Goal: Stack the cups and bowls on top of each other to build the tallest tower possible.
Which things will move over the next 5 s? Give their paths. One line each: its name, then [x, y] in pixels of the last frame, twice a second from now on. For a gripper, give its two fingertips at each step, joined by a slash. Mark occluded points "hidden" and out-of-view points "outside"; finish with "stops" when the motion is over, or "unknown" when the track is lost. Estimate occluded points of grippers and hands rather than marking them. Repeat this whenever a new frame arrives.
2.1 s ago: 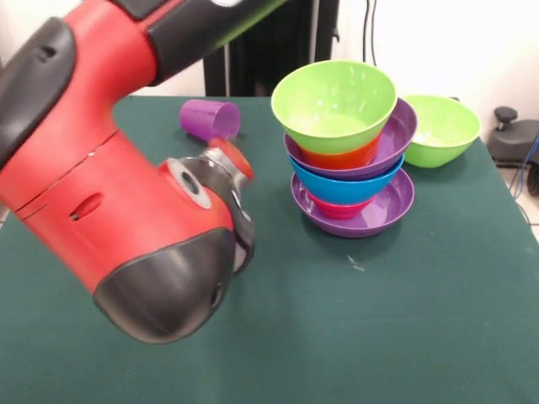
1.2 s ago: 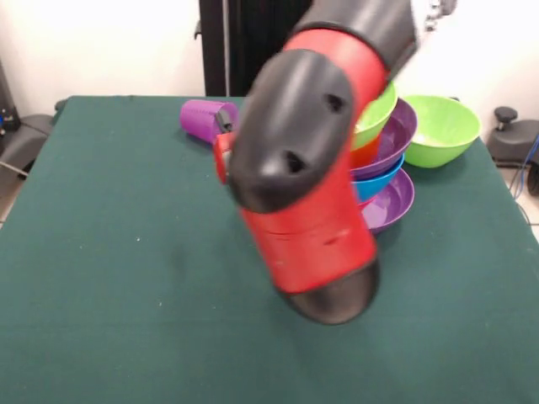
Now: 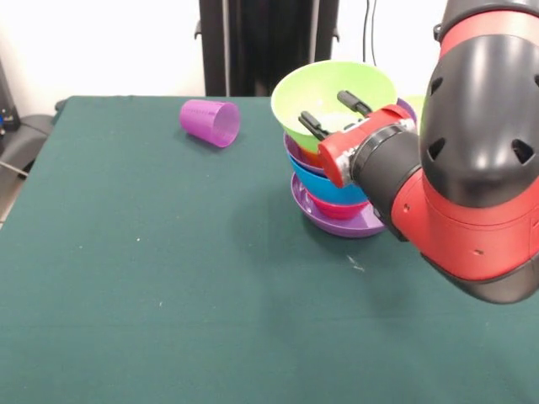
gripper: [306, 111]/[335, 96] [299, 107]/[328, 92] [289, 102]/[318, 87] [273, 93]/[303, 79] [246, 85]/[275, 71] [221, 90]/[249, 75] [215, 91]/[242, 75] [209, 87]/[236, 72] [203, 83]/[230, 68] [173, 76]/[201, 62] [144, 88]/[171, 76]

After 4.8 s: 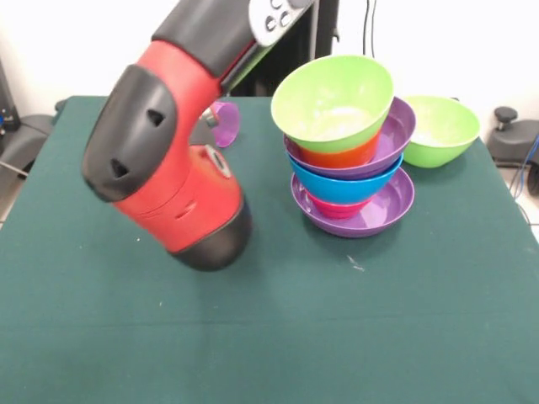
gripper: [149, 81]/[176, 69] [149, 109]/[173, 96] [171, 134]/[193, 120] [177, 141]/[199, 127] [176, 142]/[198, 128] [191, 140]/[213, 126] [209, 134]/[231, 120] [208, 130]/[231, 117] [208, 130]/[231, 116] [208, 129]/[231, 116] [206, 126]/[228, 113]

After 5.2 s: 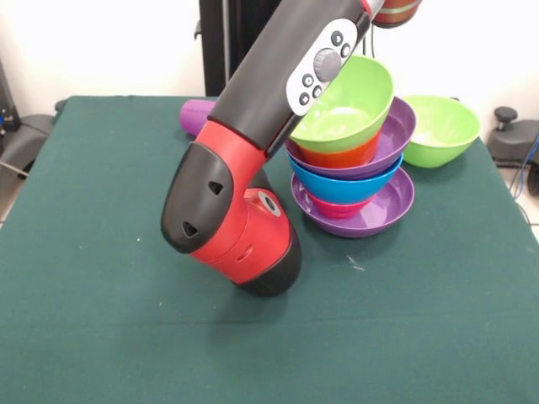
gripper: [205, 125]/[228, 113] [201, 111]/[224, 100] [189, 107]/[212, 95] [181, 107]/[203, 96] [175, 106]/[197, 95] [187, 101]/[187, 101] [188, 101]/[188, 101] [194, 88]/[194, 88] outside outside outside

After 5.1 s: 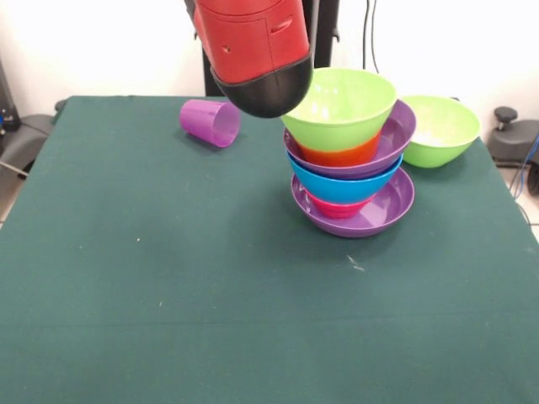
gripper: outside outside outside [161, 40]/[161, 40] [167, 54]/[167, 54] [167, 49]/[167, 49] [154, 54]/[180, 39] [152, 50]/[179, 35] [159, 58]/[185, 43] [171, 77]/[196, 61] [184, 101]/[208, 85]

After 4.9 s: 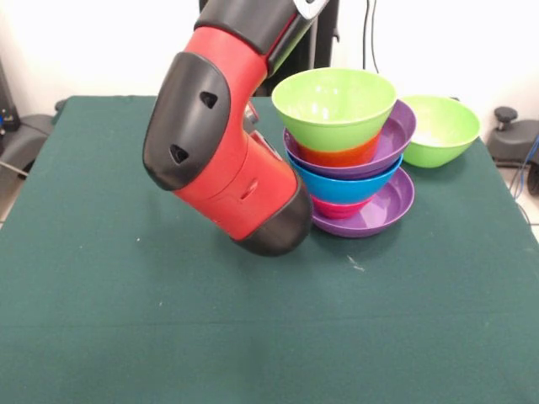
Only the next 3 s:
gripper: [180, 95]/[204, 78] [202, 120]/[225, 104] [220, 126]/[246, 117] [210, 122]/[237, 115] [172, 102]/[197, 85] [163, 109]/[186, 88] unknown

